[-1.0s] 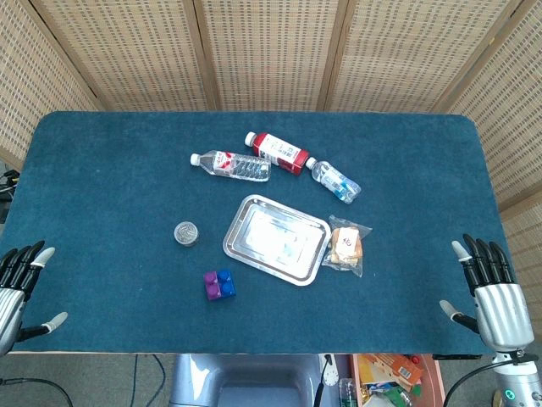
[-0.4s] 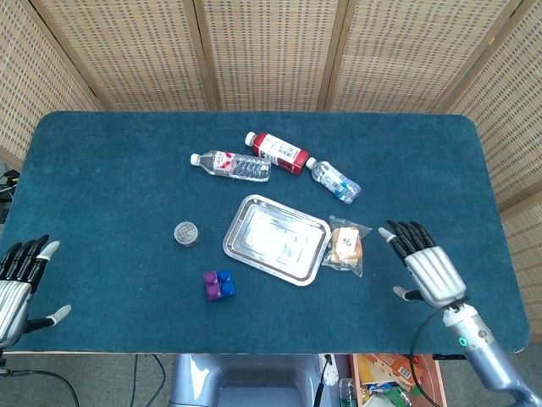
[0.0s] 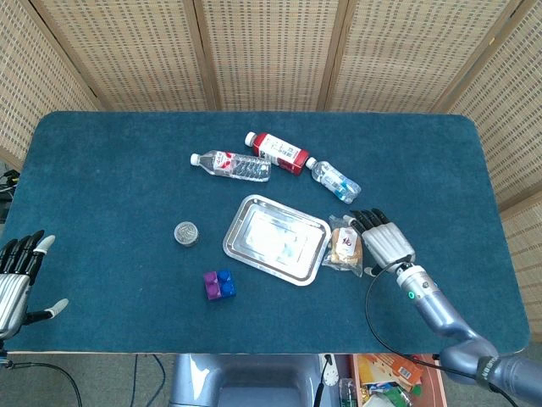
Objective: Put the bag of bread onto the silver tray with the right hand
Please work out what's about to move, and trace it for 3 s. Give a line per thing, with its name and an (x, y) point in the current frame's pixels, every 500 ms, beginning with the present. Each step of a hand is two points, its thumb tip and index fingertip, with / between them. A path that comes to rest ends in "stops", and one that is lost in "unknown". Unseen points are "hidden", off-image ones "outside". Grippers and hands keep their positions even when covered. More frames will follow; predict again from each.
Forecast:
clear bag of bread: (346, 246) (343, 249) (320, 234) (278, 229) (266, 236) stops
left robot hand: (67, 301)/(54, 237) (68, 297)/(56, 233) (66, 294)/(53, 230) (65, 291)/(53, 227) (62, 290)/(48, 226) (65, 293)/(52, 229) (69, 298)/(57, 235)
right robot hand: (366, 270)/(345, 217) (354, 263)/(338, 225) (331, 248)/(312, 206) (283, 236)/(265, 195) (274, 234)/(257, 187) (337, 238)/(317, 181) (424, 276)/(429, 218)

